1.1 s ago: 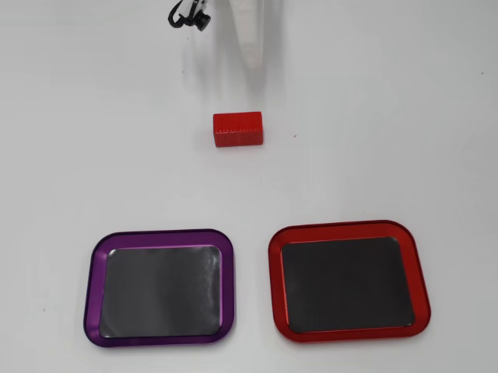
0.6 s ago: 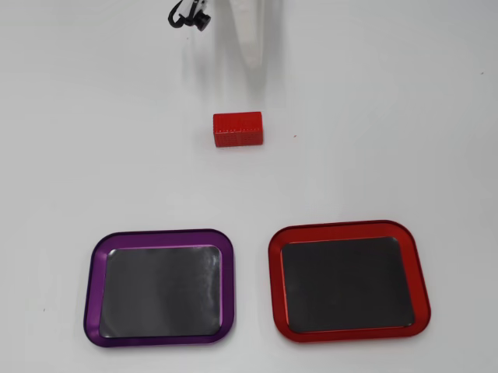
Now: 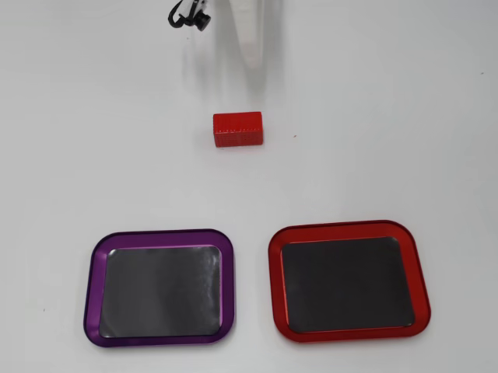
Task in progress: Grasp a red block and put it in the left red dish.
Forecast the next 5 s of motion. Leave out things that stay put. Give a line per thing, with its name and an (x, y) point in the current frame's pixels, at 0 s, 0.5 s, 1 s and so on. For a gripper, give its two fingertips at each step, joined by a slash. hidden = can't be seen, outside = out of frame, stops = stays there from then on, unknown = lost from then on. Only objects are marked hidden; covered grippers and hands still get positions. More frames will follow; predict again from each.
white robot gripper: (254, 67)/(253, 64) (254, 67)/(253, 64) (254, 67)/(253, 64) (254, 67)/(253, 64) (254, 67)/(253, 64) (253, 68)/(253, 65) (248, 43)/(248, 46) (245, 79)/(244, 67) (248, 138)/(247, 102) (252, 157)/(249, 113) (245, 156)/(244, 121)

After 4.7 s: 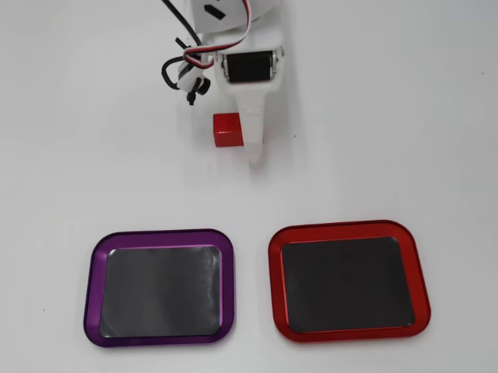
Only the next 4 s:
red block: (238, 129) (237, 132) (252, 131) (271, 143) (310, 208) (348, 273) (371, 312) stops
white robot gripper: (254, 162)/(251, 117) (239, 152)/(239, 124) (252, 147)/(251, 126) (270, 153)/(268, 135) (311, 198)/(299, 175) (352, 244)/(330, 215) (375, 254)/(349, 229) (290, 66)/(283, 60) outside

